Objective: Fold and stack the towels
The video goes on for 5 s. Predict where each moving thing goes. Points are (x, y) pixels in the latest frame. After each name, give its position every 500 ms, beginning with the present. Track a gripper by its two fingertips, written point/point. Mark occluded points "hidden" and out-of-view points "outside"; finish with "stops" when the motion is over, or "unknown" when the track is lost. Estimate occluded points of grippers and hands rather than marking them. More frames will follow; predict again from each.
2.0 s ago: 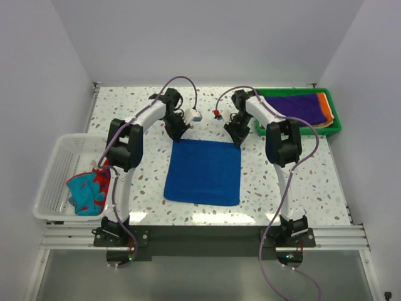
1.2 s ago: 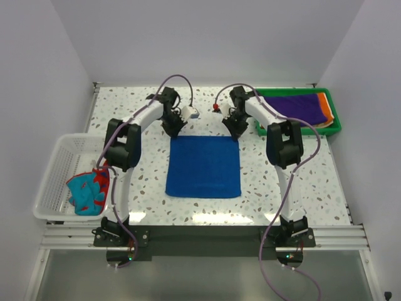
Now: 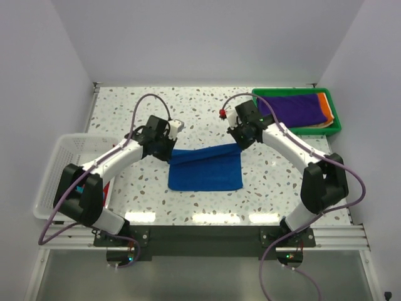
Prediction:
robot's left gripper: (170, 158)/(170, 158) (170, 169)/(170, 169) (169, 168)/(169, 168) (169, 175)/(169, 175) (169, 181)/(169, 181) (169, 179)/(169, 179) (170, 178)/(170, 178) (168, 181)/(173, 183) (165, 171)/(176, 174) (178, 180)/(180, 181) (171, 189)/(172, 189)
robot's right gripper: (240, 146)/(240, 146) (241, 167)/(241, 167) (240, 166)/(240, 166) (241, 172)/(241, 172) (240, 177)/(240, 177) (240, 177)/(240, 177) (241, 176)/(242, 176) (238, 180)/(242, 179) (233, 181)/(239, 178) (227, 183)/(233, 182) (233, 188)/(240, 188)

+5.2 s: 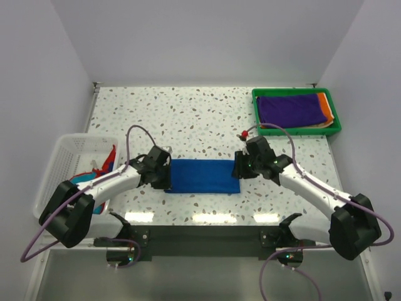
blue towel: (203, 176) (202, 176) (202, 175) (202, 175) (202, 175) (202, 175) (201, 175) (199, 174) (195, 172) (196, 172) (198, 171)
robot's left gripper: (169, 187)/(171, 187) (168, 186)/(170, 186) (166, 163)/(185, 165) (219, 169)/(235, 181) (232, 180)/(242, 191) (229, 181)/(237, 189) (228, 183)/(234, 188) (227, 183)/(227, 183) (223, 178)/(223, 178) (225, 179)/(225, 179) (215, 172)/(232, 181)
robot's right gripper: (232, 175)/(238, 175) (233, 166)/(236, 166) (243, 153)/(261, 154) (261, 160)/(280, 166) (260, 166)/(279, 172) (260, 166)/(279, 173) (259, 167)/(278, 173) (250, 168)/(267, 176) (230, 166)/(243, 177) (212, 163)/(220, 171) (219, 169)/(220, 169)

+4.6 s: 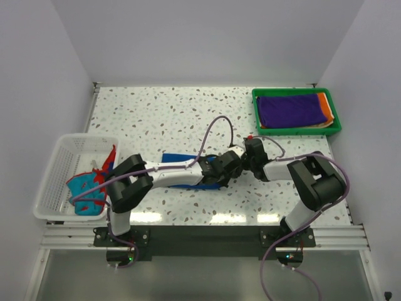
blue towel: (196, 172) (199, 171) (222, 138) (245, 123) (268, 109) (278, 106) (286, 109) (292, 109) (296, 109) stops
robot's left gripper: (225, 179)/(226, 179) (210, 169)/(229, 178) (147, 146)/(168, 145) (135, 154)/(156, 153) (136, 155)/(157, 154) (138, 156)/(158, 155) (138, 156)/(159, 155) (138, 157)/(159, 156) (138, 157)/(159, 155) (138, 156)/(159, 155) (138, 152)/(159, 151)
robot's right gripper: (213, 166)/(218, 171) (221, 166)/(221, 166) (237, 123)/(238, 123) (272, 96)/(272, 96) (296, 93)/(296, 93) (299, 90)/(300, 90) (310, 92)/(311, 92) (308, 102)/(324, 97) (286, 92)/(287, 92) (260, 111)/(261, 111) (262, 102)/(270, 102)

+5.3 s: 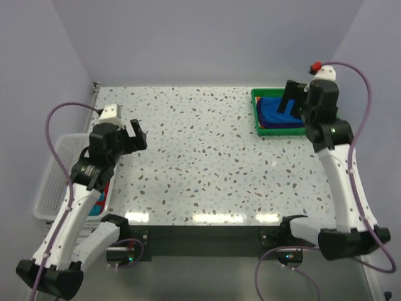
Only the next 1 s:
robot's left gripper: (122, 139)/(145, 135) (80, 156)/(104, 146) (74, 169)/(96, 159)
robot's right gripper: (283, 101)/(308, 105) (299, 152)/(326, 157) (296, 162)/(321, 165)

